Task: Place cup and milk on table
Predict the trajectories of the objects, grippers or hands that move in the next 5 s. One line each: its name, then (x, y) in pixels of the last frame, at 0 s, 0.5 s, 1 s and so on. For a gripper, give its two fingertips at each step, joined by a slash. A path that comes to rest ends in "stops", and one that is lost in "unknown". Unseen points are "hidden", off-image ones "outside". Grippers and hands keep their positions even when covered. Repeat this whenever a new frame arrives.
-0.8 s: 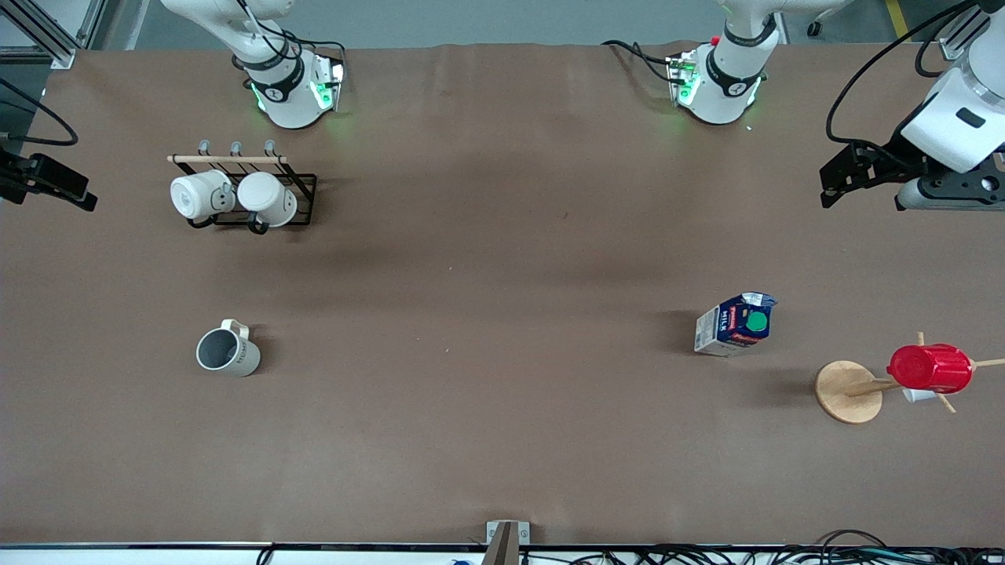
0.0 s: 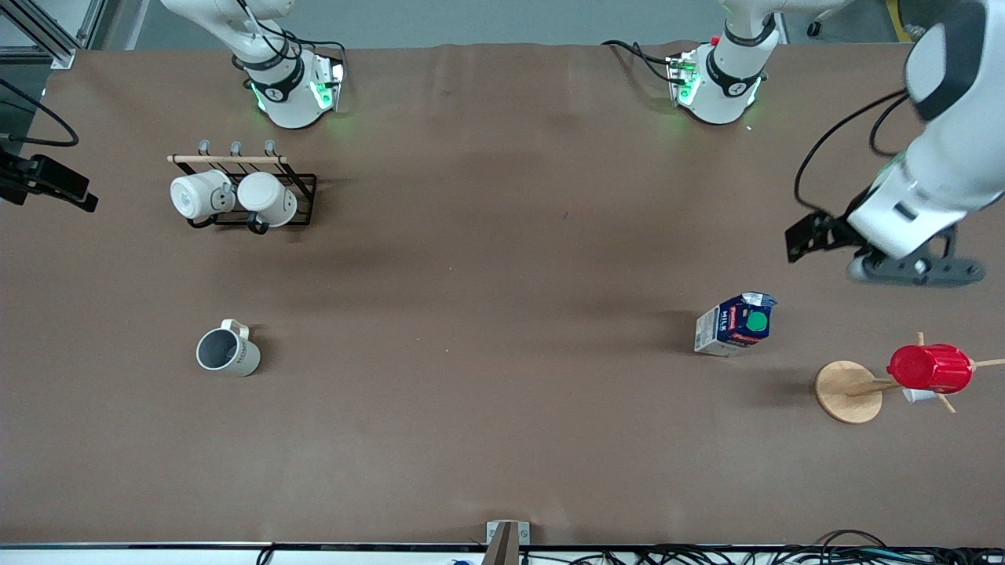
grey mug: (228, 350) (228, 350) (228, 350) (228, 350) (228, 350) (249, 332) (387, 299) (493, 278) (509, 284) (517, 290) (517, 290)
blue and white milk carton: (733, 325) (733, 325) (733, 325) (733, 325) (735, 319) (733, 313) (697, 307) (639, 302) (598, 304) (567, 304) (562, 292)
robot's left gripper: (792, 258)/(854, 261) (745, 315)/(796, 318) (733, 319)/(775, 322) (733, 318)/(763, 320) (736, 311)/(757, 313) (736, 303)/(758, 305) (698, 298)/(720, 298) (639, 295)/(660, 292) (581, 294)/(601, 289) (563, 300)/(582, 295) (555, 283)/(575, 278)
robot's right gripper: (28, 200)/(93, 206) (96, 292)/(151, 293) (156, 340)/(203, 340) (183, 352)/(226, 350) (205, 352)/(218, 352) (225, 335)/(227, 335) (369, 298)/(371, 299) (475, 272)/(476, 273) (498, 285)/(501, 286) (480, 286)/(509, 292) (352, 263)/(401, 280)

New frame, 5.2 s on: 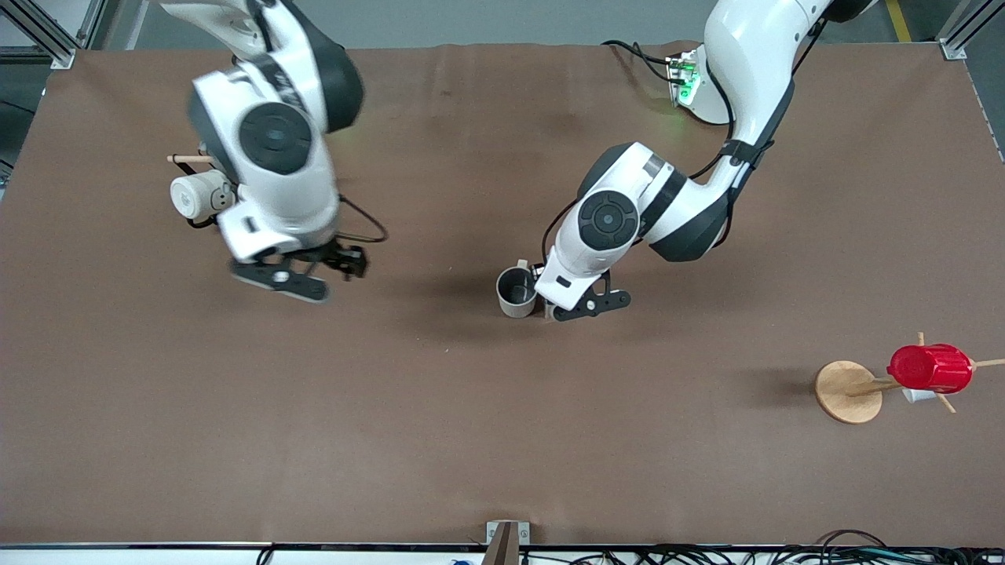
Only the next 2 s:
robot's left gripper: (553, 278)/(572, 273) (545, 273)/(568, 268) (579, 298)/(630, 286) (737, 264)/(801, 251) (813, 210)/(881, 206)
robot's right gripper: (293, 258)/(347, 274) (86, 245)/(149, 258) (20, 214)/(87, 217) (34, 215)/(99, 218) (32, 215)/(97, 218)

